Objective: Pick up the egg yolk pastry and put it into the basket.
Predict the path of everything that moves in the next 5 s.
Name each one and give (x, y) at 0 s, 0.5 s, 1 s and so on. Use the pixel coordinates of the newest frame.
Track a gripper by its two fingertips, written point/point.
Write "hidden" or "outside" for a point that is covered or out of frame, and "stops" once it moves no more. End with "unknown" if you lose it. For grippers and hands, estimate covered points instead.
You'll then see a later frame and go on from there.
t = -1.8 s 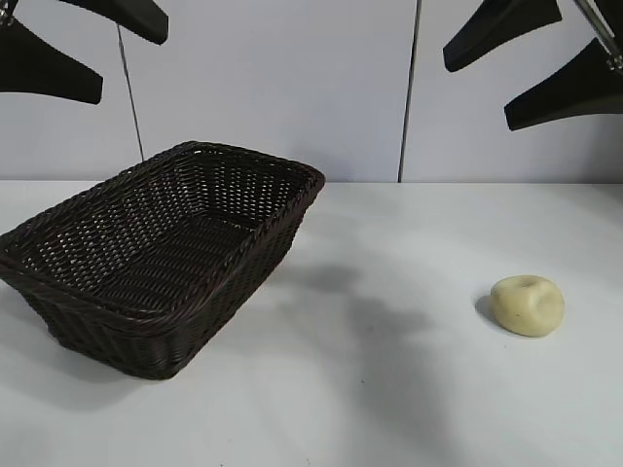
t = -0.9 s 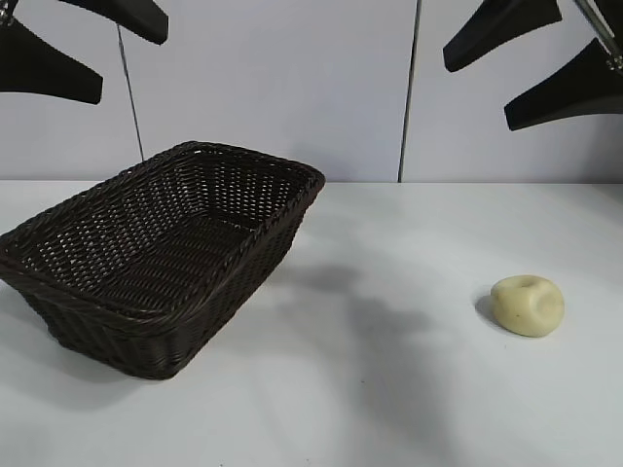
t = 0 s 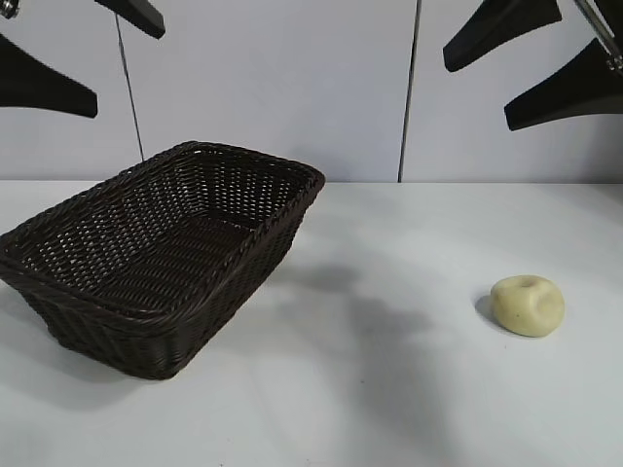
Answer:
dark brown wicker basket: (162, 255) (162, 255) (162, 255) (164, 255) (175, 253) (187, 251) (199, 248) (220, 228) (243, 249) (259, 278) (261, 278)
left gripper: (161, 34)/(94, 111) (134, 94)/(61, 148) (108, 154)/(28, 185) (87, 209)/(8, 221) (88, 241)/(36, 253) (89, 273)/(64, 286) (80, 266)/(66, 277) (81, 226)/(65, 233) (106, 230)/(89, 233) (129, 253)/(112, 254) (147, 246)/(104, 254)

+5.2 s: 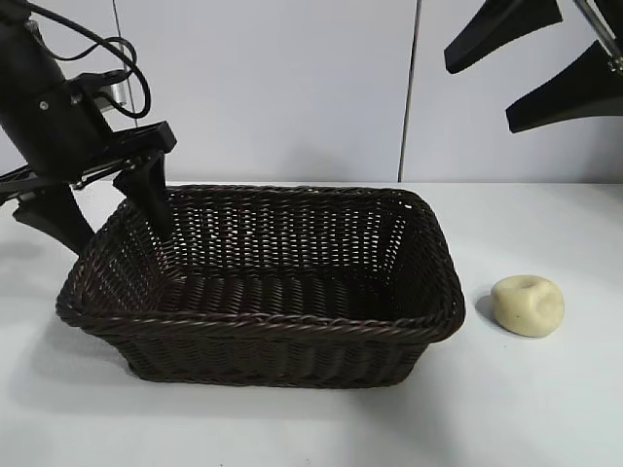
left gripper: (165, 237)/(88, 252) (116, 154)/(35, 162) (14, 157)/(0, 161) outside outside outside outside outside outside outside outside
right gripper: (449, 66)/(509, 124) (449, 66)/(509, 124) (449, 66)/(509, 124) (449, 67)/(509, 124) (449, 67)/(510, 124) (449, 67)/(510, 125) (448, 70)/(510, 128) (457, 86)/(522, 142) (485, 119)/(558, 161) (503, 177)/(580, 205) (496, 244)/(570, 270)

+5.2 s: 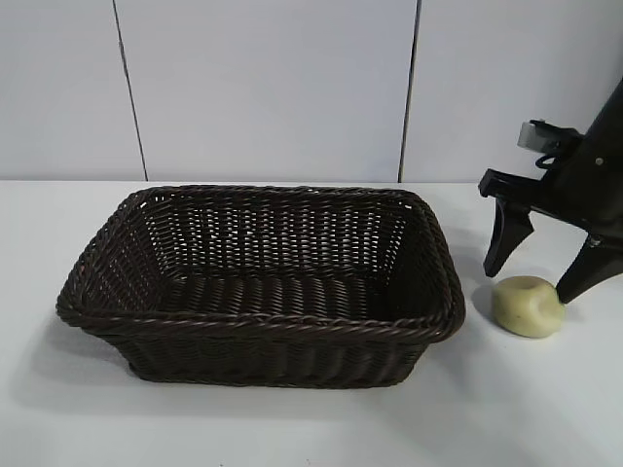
pale yellow egg yolk pastry: (527, 306) (533, 305) (544, 233) (532, 153) (440, 121) (303, 111) (272, 186) (264, 266) (264, 283) (264, 296) (264, 296)
right gripper: (490, 273)/(563, 299) (512, 288)/(558, 299) (539, 225)/(563, 224) (527, 144)/(553, 144) (435, 113)/(463, 111) (300, 106)/(328, 103) (269, 182)/(294, 179) (260, 257)/(289, 253) (251, 238)/(315, 241) (263, 209)/(353, 212) (360, 192)/(437, 192)

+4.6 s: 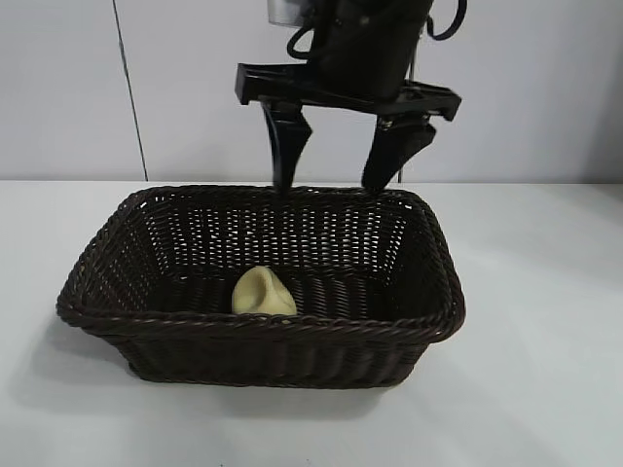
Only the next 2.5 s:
right gripper: (282, 196)/(371, 193) (379, 192)/(454, 192) (476, 188)/(537, 191) (573, 184)/(620, 190) outside outside

